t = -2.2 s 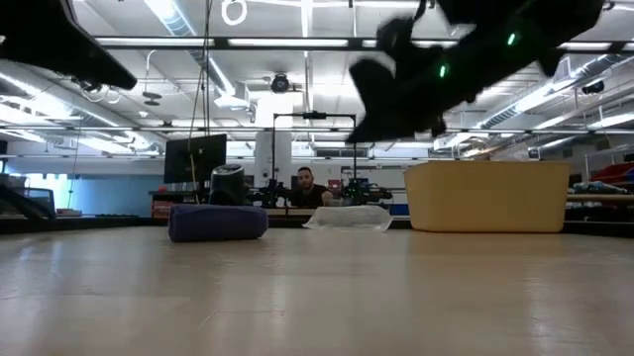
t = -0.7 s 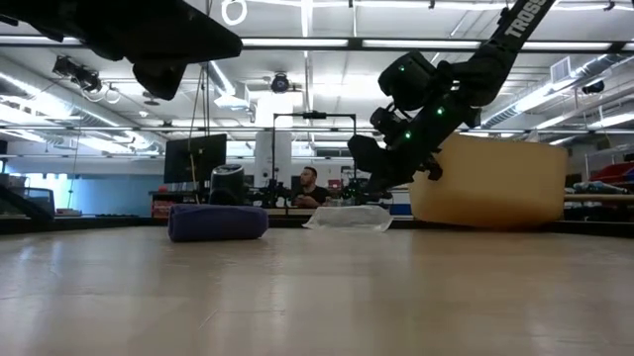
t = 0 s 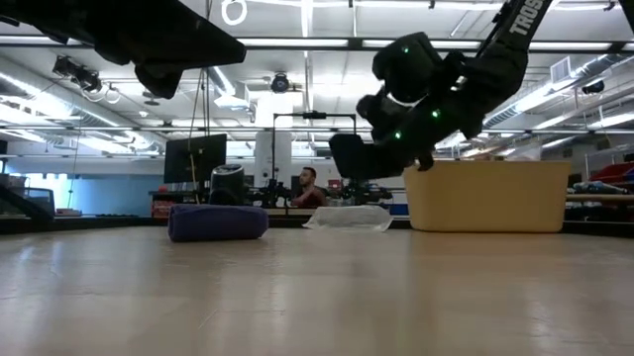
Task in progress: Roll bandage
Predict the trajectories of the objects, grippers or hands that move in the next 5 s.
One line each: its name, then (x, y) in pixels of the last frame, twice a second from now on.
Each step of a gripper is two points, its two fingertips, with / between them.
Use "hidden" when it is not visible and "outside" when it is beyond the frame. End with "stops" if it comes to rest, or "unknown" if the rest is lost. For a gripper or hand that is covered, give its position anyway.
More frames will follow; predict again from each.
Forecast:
clear plastic zip bag: (348, 219) (348, 219) (348, 219) (348, 219) (348, 219) (349, 219) (345, 220) (337, 221) stops
yellow plastic bin: (486, 196) (487, 194) (488, 193) (485, 196) (485, 195) (482, 193) (473, 192) (460, 193) (450, 194) (446, 195) (442, 196)
robot's left gripper: (242, 53)/(241, 52) (250, 64)/(250, 64) (252, 59)/(252, 59) (252, 60)/(252, 59) (251, 65)/(251, 64) (254, 68)/(254, 68) (254, 73)/(255, 72) (254, 77)/(255, 76) (253, 81)/(254, 80) stops
robot's right gripper: (353, 180)/(354, 180) (353, 191)/(353, 191) (343, 188)/(343, 188) (318, 150)/(318, 150) (363, 184)/(363, 184) (367, 204)/(367, 204) (361, 207)/(361, 207) (361, 181)/(361, 181) (372, 150)/(372, 150) (430, 174)/(430, 174) (409, 173)/(409, 173)

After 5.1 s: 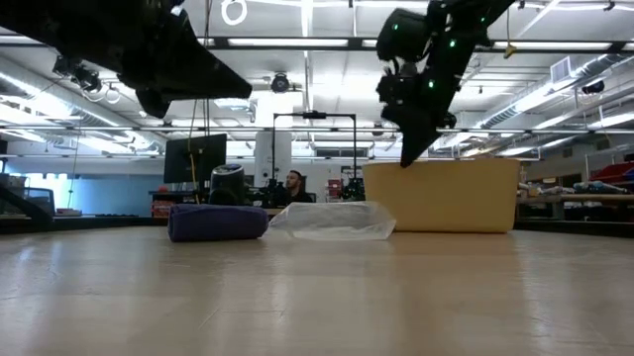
clear plastic zip bag: (332, 222) (332, 222) (331, 221) (328, 203) (338, 114) hidden hidden hidden hidden hidden hidden
robot's left gripper: (249, 91)/(249, 90) (243, 107)/(243, 106) (243, 107)/(243, 106) (247, 98)/(247, 97) (255, 4)/(255, 3) outside outside outside outside outside outside
robot's right gripper: (404, 167)/(404, 167) (370, 193)/(374, 196) (352, 228)/(363, 233) (346, 215)/(347, 215) (344, 86)/(344, 86) outside outside outside outside outside outside

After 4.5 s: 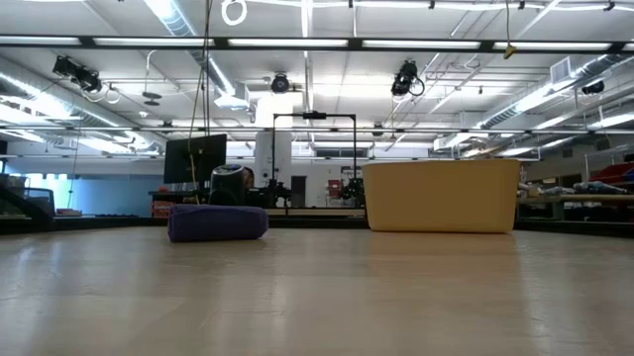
clear plastic zip bag: hidden hidden (345, 8) (359, 53) (374, 99) (381, 114) (382, 110) (378, 112) (369, 119) (339, 114) (339, 111)
robot's left gripper: outside outside outside (282, 3)/(282, 3) (309, 33)/(309, 33) (310, 33)/(310, 33) (312, 31)/(312, 31) (312, 32)/(312, 32) (311, 34)/(311, 34) (302, 19)/(302, 19) (300, 17)/(300, 17)
robot's right gripper: outside outside outside outside (320, 6)/(323, 12) (317, 26)/(319, 31) (319, 26)/(322, 30) (320, 25)/(321, 26) (345, 39)/(345, 39) (399, 73)/(399, 73) (435, 85)/(434, 85)

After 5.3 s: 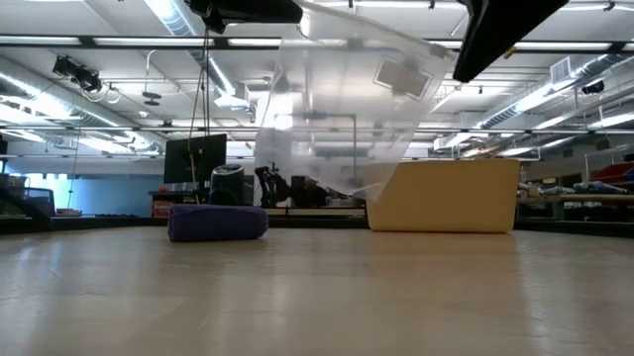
clear plastic zip bag: (350, 103) (358, 70) (367, 74) (342, 51) (299, 20) (281, 15) (278, 36) (281, 42) (282, 43) (288, 45) (276, 47)
robot's left gripper: (300, 15)/(300, 15) (300, 17)/(300, 17) (300, 16)/(300, 16) outside outside outside outside outside outside outside outside
robot's right gripper: (465, 80)/(460, 80) outside outside (474, 20)/(474, 19) (395, 10)/(396, 10) (325, 35)/(325, 35) outside outside outside outside outside

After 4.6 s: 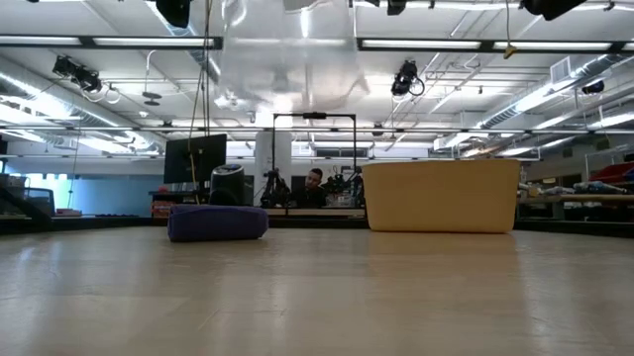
clear plastic zip bag: (289, 45) (274, 47) (287, 50) (279, 63) (274, 99) (270, 123) (256, 127) (238, 127) (225, 128) stops
rolled purple cloth: (218, 222) (218, 222) (218, 222) (218, 222) (218, 222) (218, 222) (218, 222) (218, 222) (218, 222) (223, 223) (222, 206)
robot's left gripper: outside outside outside outside (285, 34)/(285, 34) (258, 52)/(258, 52) (238, 68)/(238, 68) (210, 75)/(210, 75) (200, 76)/(200, 76) stops
robot's right gripper: outside outside outside (297, 4)/(297, 4) (325, 77)/(329, 76) (348, 78)/(354, 73) (339, 50)/(342, 53) (235, 108)/(240, 108) (190, 185)/(199, 174) (196, 226)/(202, 210) (208, 233)/(210, 223)

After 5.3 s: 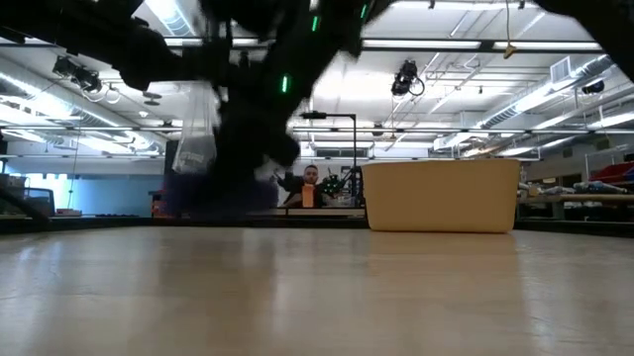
clear plastic zip bag: (226, 125) (263, 110) (275, 72) (275, 60) (267, 56) (255, 55) (263, 60) (255, 66) (255, 71) (250, 70) (245, 68)
rolled purple cloth: (220, 193) hidden hidden hidden hidden (267, 0) (269, 6) (271, 23) (274, 33) (266, 35) (259, 36)
robot's left gripper: (205, 75)/(205, 76) (216, 48)/(216, 48) (218, 9)/(218, 9) (218, 1)/(218, 1) outside outside outside outside outside outside (223, 2)/(223, 2)
robot's right gripper: (200, 200)/(200, 197) outside outside outside outside outside outside (258, 20)/(261, 20) (261, 34)/(263, 35) (265, 31)/(271, 35) outside

